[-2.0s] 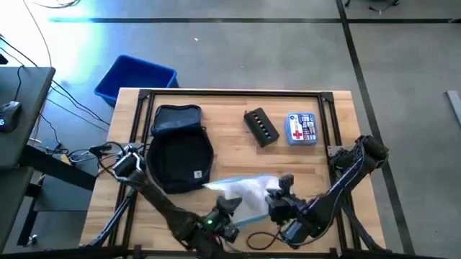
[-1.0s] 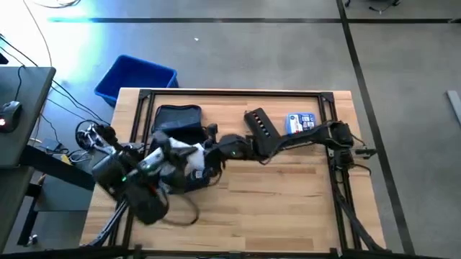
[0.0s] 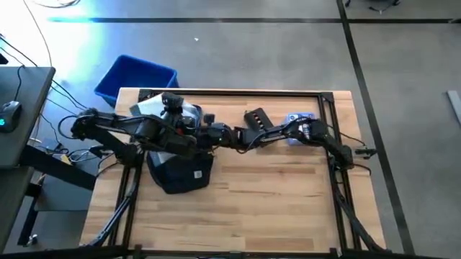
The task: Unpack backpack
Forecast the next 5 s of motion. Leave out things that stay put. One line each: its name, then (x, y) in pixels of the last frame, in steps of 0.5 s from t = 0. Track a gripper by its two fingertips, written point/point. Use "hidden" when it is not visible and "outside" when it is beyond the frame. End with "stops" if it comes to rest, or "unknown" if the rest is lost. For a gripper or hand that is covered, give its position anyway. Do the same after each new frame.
small dark blue backpack: (180, 149) (182, 148) (180, 150) (180, 147) (185, 153) (192, 154) (200, 150) (209, 147) (217, 145) (221, 143) (223, 143)
clear plastic zip bag: (166, 126) (176, 137) (183, 159) (185, 158) (188, 172) (191, 181) (195, 182) (200, 182) (208, 180) (215, 179) (218, 178)
left gripper: (193, 125)/(194, 127) (195, 144)/(197, 146) (198, 166)/(199, 169) (200, 165)/(202, 167) (206, 184)/(208, 186) (204, 200)/(206, 202) (192, 191)/(195, 201) (183, 182)/(186, 200) (183, 183)/(185, 201) (188, 184)/(190, 199) (192, 182)/(193, 192)
right gripper: (189, 132)/(189, 135) (192, 139)/(193, 142) (201, 152)/(202, 155) (203, 148)/(203, 151) (204, 163)/(205, 166) (207, 174)/(208, 177) (210, 178)/(211, 181) (215, 179)/(216, 182) (226, 173)/(227, 178) (237, 166)/(239, 175) (238, 173)/(241, 183)

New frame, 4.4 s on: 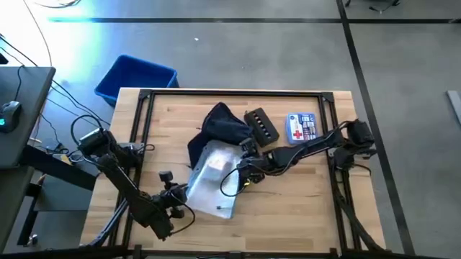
small dark blue backpack: (221, 142) (222, 143) (224, 144) (220, 140) (217, 135) (233, 145) (234, 151) (234, 159) (234, 164) (233, 163) (230, 159)
clear plastic zip bag: (215, 179) (218, 179) (221, 178) (218, 173) (212, 162) (227, 165) (238, 168) (239, 169) (229, 172) (220, 167) (226, 155)
left gripper: (187, 184)/(189, 201) (191, 182)/(193, 194) (195, 180)/(197, 186) (196, 179)/(199, 183) (184, 179)/(187, 184) (192, 165)/(195, 179) (203, 172)/(209, 182) (214, 176)/(218, 183) (210, 179)/(213, 185) (202, 175)/(204, 181) (207, 161)/(212, 167)
right gripper: (236, 165)/(238, 173) (238, 171)/(241, 181) (239, 178)/(243, 189) (232, 174)/(237, 185) (228, 160)/(231, 165) (237, 151)/(239, 154) (243, 154)/(245, 157) (243, 151)/(245, 154) (240, 148)/(241, 151) (238, 142)/(240, 145) (233, 150)/(235, 153)

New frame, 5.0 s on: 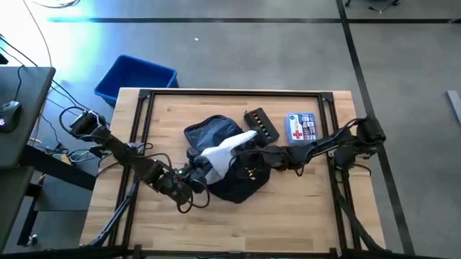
small dark blue backpack: (230, 159) (234, 149) (235, 141) (236, 135) (239, 136) stops
clear plastic zip bag: (226, 155) (236, 146) (236, 152) (237, 158) (241, 165) (243, 168) stops
black box with colored buttons: (261, 127) (264, 125) (267, 125) (270, 124) (272, 124) stops
left gripper: (207, 161)/(212, 167) (211, 165)/(217, 173) (215, 173)/(220, 178) (218, 174)/(222, 177) (215, 152)/(220, 159) (218, 143)/(221, 155) (216, 136)/(216, 148) (214, 129)/(214, 139) (217, 125)/(217, 133) (220, 122)/(220, 127) (223, 124)/(224, 129)
right gripper: (233, 150)/(235, 153) (241, 153)/(243, 156) (251, 152)/(252, 159) (261, 152)/(261, 161) (265, 159)/(268, 168) (267, 167)/(272, 173) (274, 164)/(278, 175) (277, 160)/(278, 176) (275, 161)/(276, 178) (273, 163)/(273, 180) (256, 169)/(257, 185)

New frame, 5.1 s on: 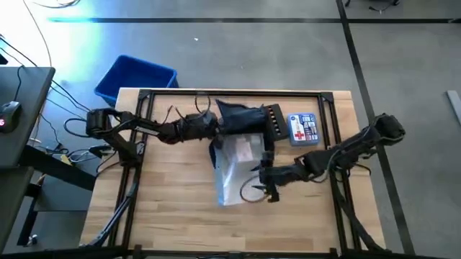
small dark blue backpack: (242, 139) (250, 155) (254, 162) (246, 154) (241, 149) (239, 146) (236, 144) (237, 150) (237, 152) (237, 153) (232, 154)
clear plastic zip bag: (243, 169) (261, 186) (269, 191) (262, 180) (259, 172) (257, 167) (255, 165) (262, 164) (262, 160) (262, 160) (255, 161)
black box with colored buttons: (274, 123) (274, 123) (274, 122) (274, 119) (273, 116) (273, 113) stops
left gripper: (224, 125)/(225, 129) (231, 140)/(231, 143) (233, 146)/(233, 149) (232, 146)/(232, 149) (230, 149)/(230, 151) (229, 153)/(229, 156) (227, 156)/(227, 159) (225, 157)/(225, 160) (223, 157)/(224, 160) (223, 159)/(223, 162) (222, 163)/(222, 166)
right gripper: (251, 170)/(253, 186) (244, 176)/(248, 190) (254, 180)/(257, 194) (243, 170)/(246, 179) (236, 165)/(239, 172) (233, 164)/(234, 169) (228, 164)/(230, 167) (234, 160)/(237, 171) (267, 160)/(269, 171) (285, 149)/(288, 164) (276, 152)/(276, 166)

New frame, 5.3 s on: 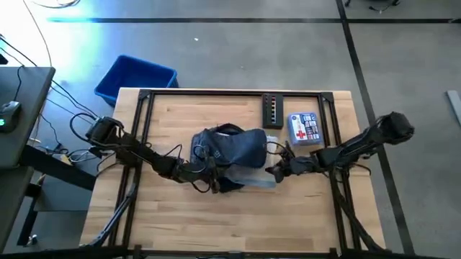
small dark blue backpack: (229, 155) (224, 158) (226, 167) (226, 172) (224, 172) (227, 173) (227, 173) (228, 175) stops
clear plastic zip bag: (249, 161) (238, 160) (241, 173) (241, 178) (245, 181) (249, 190) (249, 189) (252, 180) (253, 184) (253, 189) (253, 189)
left gripper: (221, 166)/(222, 169) (213, 169)/(215, 172) (212, 179)/(213, 182) (209, 184)/(211, 187) (206, 185)/(208, 188) (207, 185)/(209, 188) (207, 185)/(209, 188) (207, 187)/(213, 195) (212, 175)/(216, 184) (217, 164)/(219, 173) (205, 155)/(207, 164)
right gripper: (267, 157)/(265, 170) (246, 162)/(244, 164) (247, 177)/(245, 180) (249, 181)/(248, 187) (259, 183)/(259, 194) (263, 194)/(267, 205) (256, 178)/(254, 192) (240, 175)/(238, 181) (237, 176)/(236, 182) (234, 178)/(234, 183) (222, 172)/(223, 177)

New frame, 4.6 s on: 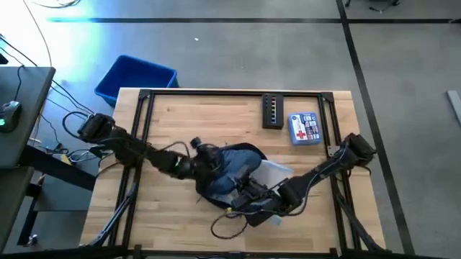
small dark blue backpack: (230, 176) (230, 176) (220, 171) (220, 171) (219, 173) (219, 173) (218, 173) (218, 172) (214, 163) (216, 159) (217, 158)
clear plastic zip bag: (254, 190) (252, 189) (251, 189) (248, 189) (248, 189) (249, 189) (248, 188) (246, 185) (242, 178) (241, 172) (241, 170)
left gripper: (218, 161)/(220, 171) (201, 154)/(204, 162) (187, 179)/(190, 188) (183, 191)/(184, 201) (190, 174)/(194, 184) (194, 164)/(198, 174) (193, 166)/(196, 174) (194, 167)/(195, 172) (191, 171)/(193, 174) stops
right gripper: (233, 178)/(234, 183) (219, 171)/(220, 175) (194, 150)/(196, 153) (192, 145)/(193, 149) (194, 136)/(197, 144) (207, 138)/(211, 152) (230, 155)/(233, 173) (240, 160)/(242, 176) (242, 156)/(243, 172) (239, 158)/(241, 170) (237, 165)/(239, 176)

